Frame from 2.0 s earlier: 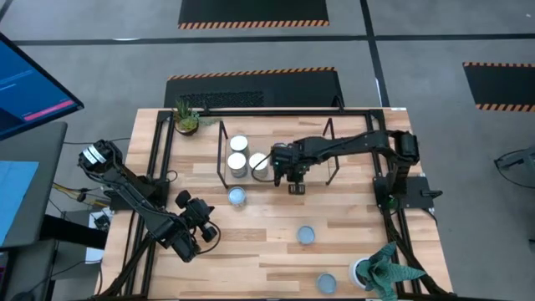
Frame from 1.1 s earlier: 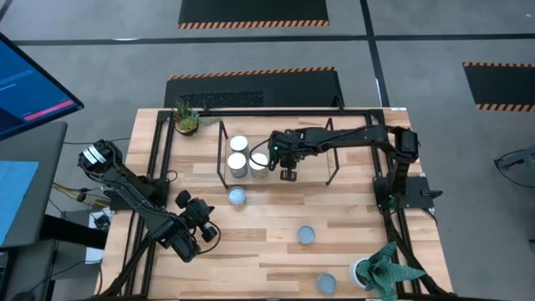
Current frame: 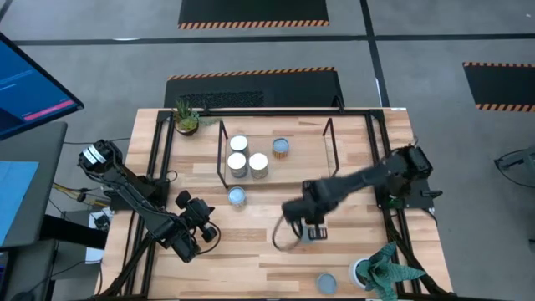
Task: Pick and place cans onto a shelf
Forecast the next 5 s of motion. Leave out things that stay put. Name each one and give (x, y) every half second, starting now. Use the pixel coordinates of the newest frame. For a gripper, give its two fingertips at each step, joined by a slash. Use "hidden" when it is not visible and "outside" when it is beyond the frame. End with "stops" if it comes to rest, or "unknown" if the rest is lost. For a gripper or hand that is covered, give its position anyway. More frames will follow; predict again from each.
small can with pale label: (237, 197) (237, 197) (237, 197) (241, 197) (257, 196) (260, 195) (270, 194) (270, 194) hidden hidden hidden
robot's left gripper: (214, 208)/(214, 208) (236, 206)/(236, 207) (220, 200)/(220, 201) (234, 198)/(234, 198) (233, 207)/(233, 207) (244, 197)/(244, 197) (247, 208)/(247, 208) (219, 213)/(219, 213) (204, 204)/(204, 204) (208, 205)/(208, 205) (209, 206)/(209, 206)
robot's right gripper: (311, 216)/(310, 209) (302, 214)/(302, 207) (309, 209)/(309, 202) (309, 207)/(310, 200) (310, 207)/(311, 200) (313, 205)/(314, 198) (314, 204)/(314, 198) (289, 200)/(289, 194) (271, 197)/(271, 190) (273, 195)/(272, 189) (272, 203)/(271, 197)

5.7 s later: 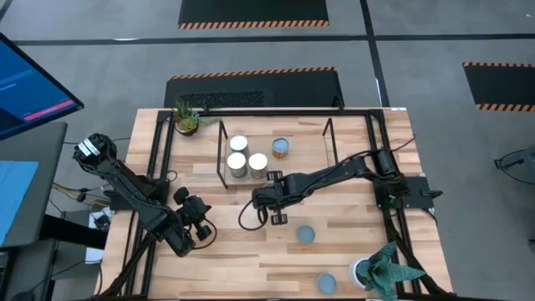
robot's right gripper: (272, 203)/(272, 198) (282, 203)/(282, 202) (293, 175)/(293, 174) (286, 173)/(286, 172) (278, 176)/(278, 174) (278, 178)/(278, 175) (277, 176)/(277, 174) stops

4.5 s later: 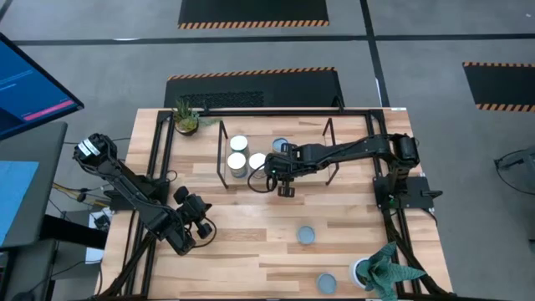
robot's right gripper: (280, 173)/(280, 171) (279, 174)/(280, 171) (275, 174)/(276, 167) (296, 171)/(297, 164) (296, 167)/(298, 161) (293, 167)/(295, 160) (293, 167)/(294, 160) (298, 173)/(300, 167) (293, 203)/(293, 196) (297, 219)/(297, 212) (302, 232)/(302, 225)

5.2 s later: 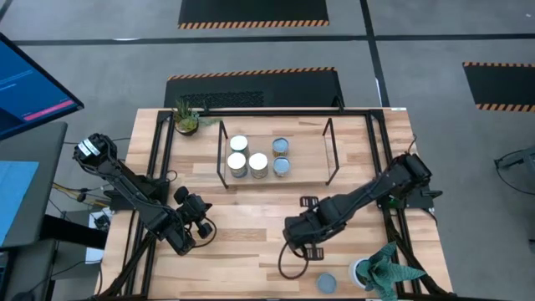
robot's right gripper: (304, 236)/(303, 228) (307, 245)/(307, 237) (301, 260)/(301, 252) (301, 239)/(302, 232) (308, 232)/(309, 225) (305, 230)/(306, 223) (303, 229)/(304, 225) (300, 223)/(300, 223) (308, 186)/(308, 186) (310, 155)/(310, 155) (304, 142)/(304, 142)

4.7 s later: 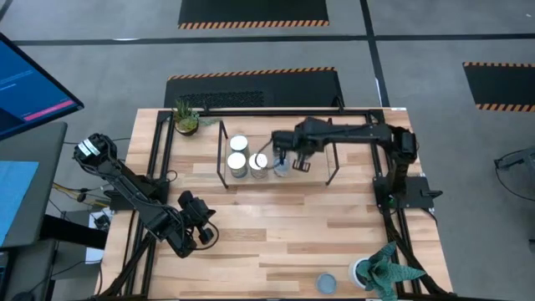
robot's right gripper: (307, 145)/(307, 144) (307, 144)/(307, 143) (305, 145)/(305, 143) (304, 146)/(306, 142) (306, 145)/(308, 141) (304, 168)/(307, 164) (299, 241)/(299, 234) (299, 282)/(298, 275) (309, 275)/(309, 269) (319, 281)/(318, 275) (322, 284)/(320, 277)

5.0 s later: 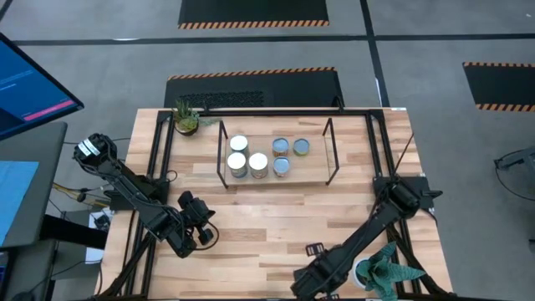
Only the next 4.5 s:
robot's right gripper: (322, 284)/(320, 277) (326, 277)/(324, 271) (324, 274)/(324, 272) (321, 243)/(321, 243) (304, 203)/(304, 203) (302, 170)/(302, 169) (310, 162)/(310, 160) (305, 161)/(305, 159) stops

